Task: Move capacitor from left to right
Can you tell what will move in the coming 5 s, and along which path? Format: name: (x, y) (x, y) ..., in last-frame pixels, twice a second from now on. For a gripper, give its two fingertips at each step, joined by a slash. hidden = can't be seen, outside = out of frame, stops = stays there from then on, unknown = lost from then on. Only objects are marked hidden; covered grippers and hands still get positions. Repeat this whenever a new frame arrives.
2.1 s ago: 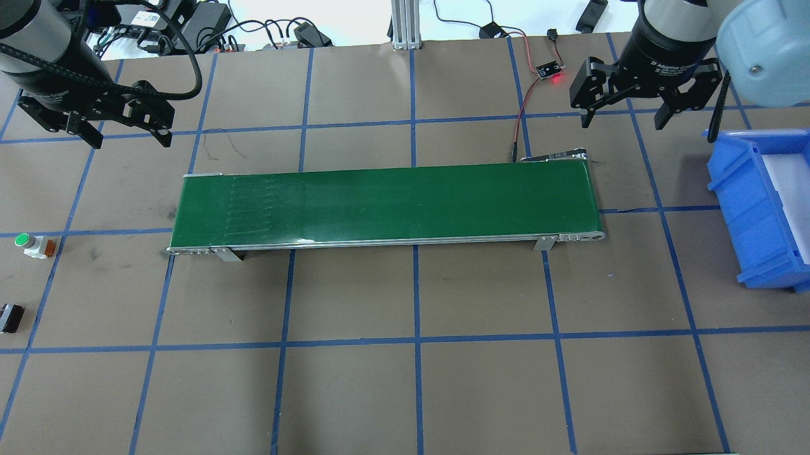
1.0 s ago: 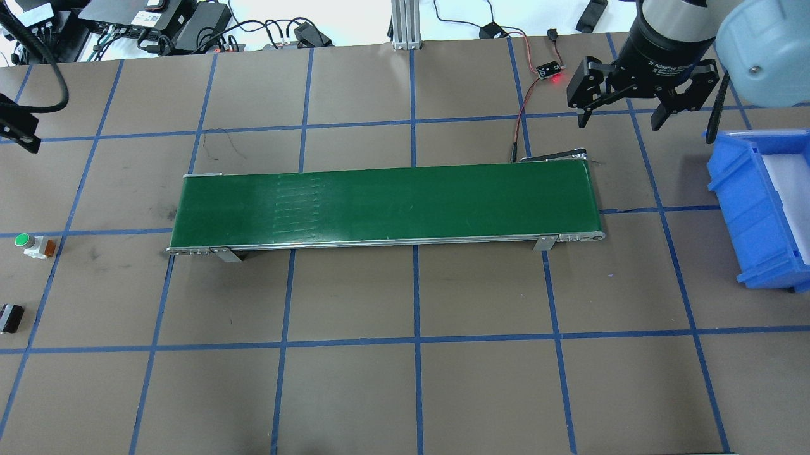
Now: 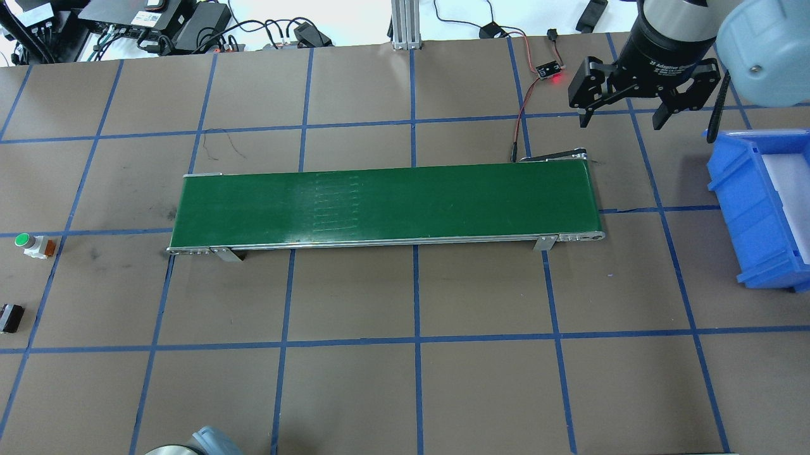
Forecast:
robot's left gripper: outside outside outside outside/(13, 280) outside/(14, 296) outside/(29, 306) outside/(23, 312) outside/(18, 320) outside/(16, 326) outside/(9, 331) outside
robot's right gripper: (585, 121)/(654, 124) (585, 121)/(653, 123) (585, 121)/(653, 123) (586, 121)/(654, 123) (586, 122)/(654, 125) (586, 124)/(655, 125) (587, 122)/(656, 122) (587, 122)/(656, 123) (587, 121)/(655, 123) (584, 123)/(653, 126) (574, 140)/(640, 144)

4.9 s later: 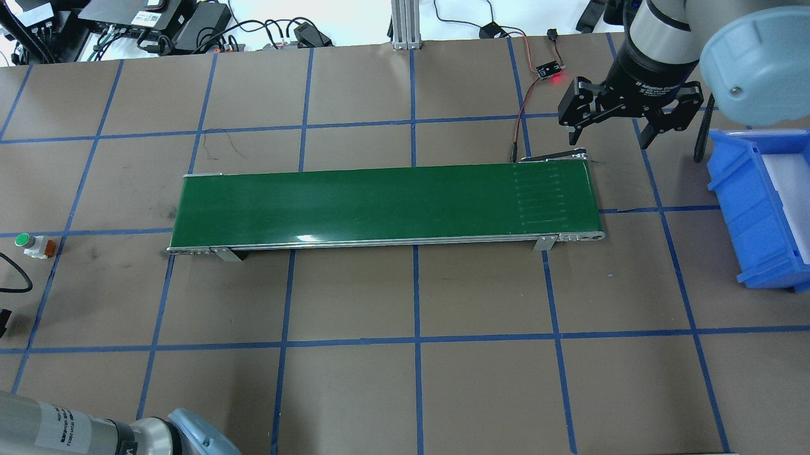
black cylindrical capacitor: (1, 324) hidden hidden hidden (150, 191) (195, 197) (217, 203) (234, 209) (254, 209) (272, 208) (292, 207)
robot's left gripper: outside/(1, 334) outside outside/(13, 270) (54, 217)/(75, 219) (146, 200)/(165, 199) (194, 206)/(212, 205) (218, 218)/(235, 217) (224, 219)/(241, 218) (207, 213)/(251, 211) (179, 169)/(229, 165) (113, 141)/(171, 135)
robot's right gripper: (576, 139)/(642, 143) (568, 142)/(632, 146) (567, 139)/(631, 142) (567, 138)/(631, 142) (568, 138)/(632, 142) (568, 138)/(632, 141) (568, 138)/(632, 142) (567, 138)/(630, 142) (567, 139)/(630, 142) (565, 138)/(627, 141) (561, 139)/(622, 141)

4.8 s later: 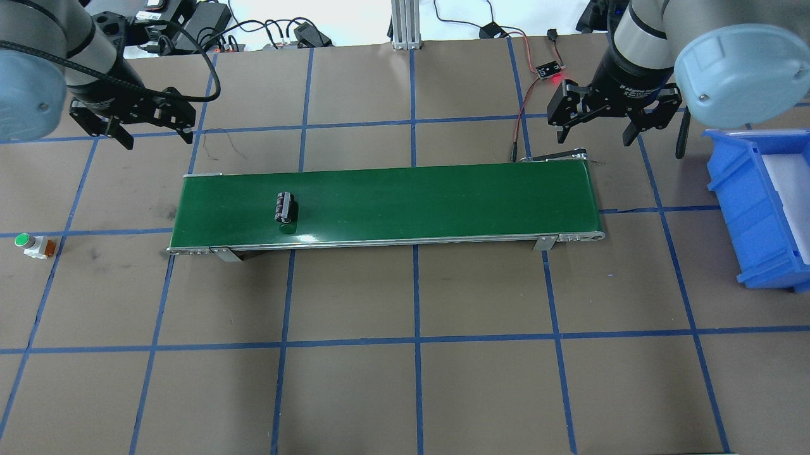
black cylindrical capacitor: (285, 207) (306, 206) (328, 205) (349, 204) (371, 203) (392, 202) (413, 201) (432, 201) (453, 200) (475, 199) (496, 199)
robot's left gripper: (132, 144)/(187, 139) (103, 150)/(163, 146) (106, 162)/(169, 160) (126, 163)/(189, 164) (145, 169)/(207, 172) (176, 174)/(236, 173) (188, 173)/(247, 168) stops
robot's right gripper: (563, 138)/(624, 140) (551, 149)/(608, 152) (534, 157)/(588, 159) (511, 164)/(563, 164) (497, 161)/(548, 161) (484, 163)/(533, 164) (479, 177)/(526, 178) (479, 183)/(526, 184) (479, 185)/(525, 186) (478, 191)/(523, 194) (474, 192)/(518, 194)

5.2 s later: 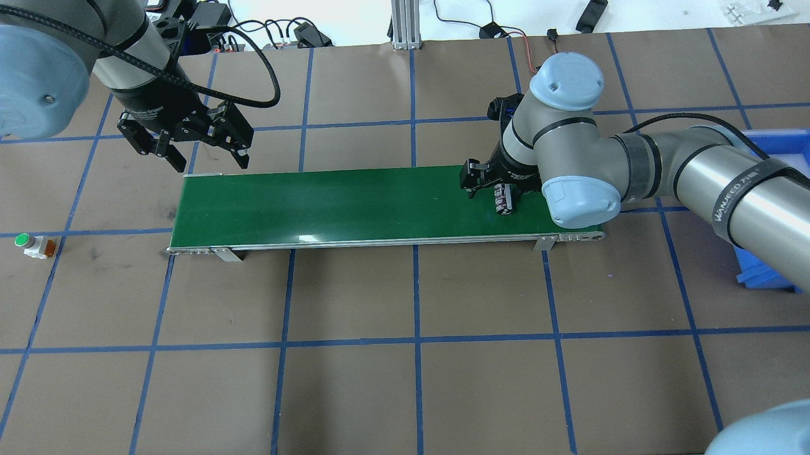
black cylindrical capacitor: (504, 198) (503, 201) (536, 194) (635, 150) hidden hidden hidden (787, 193) (785, 194) (781, 196) (778, 197)
robot's right gripper: (474, 193)/(515, 195) (487, 200)/(507, 200) (511, 196)/(529, 197) (623, 146)/(646, 144) (800, 120)/outside outside outside (789, 201)/(808, 201) (790, 173)/outside outside (728, 108)/(793, 111)

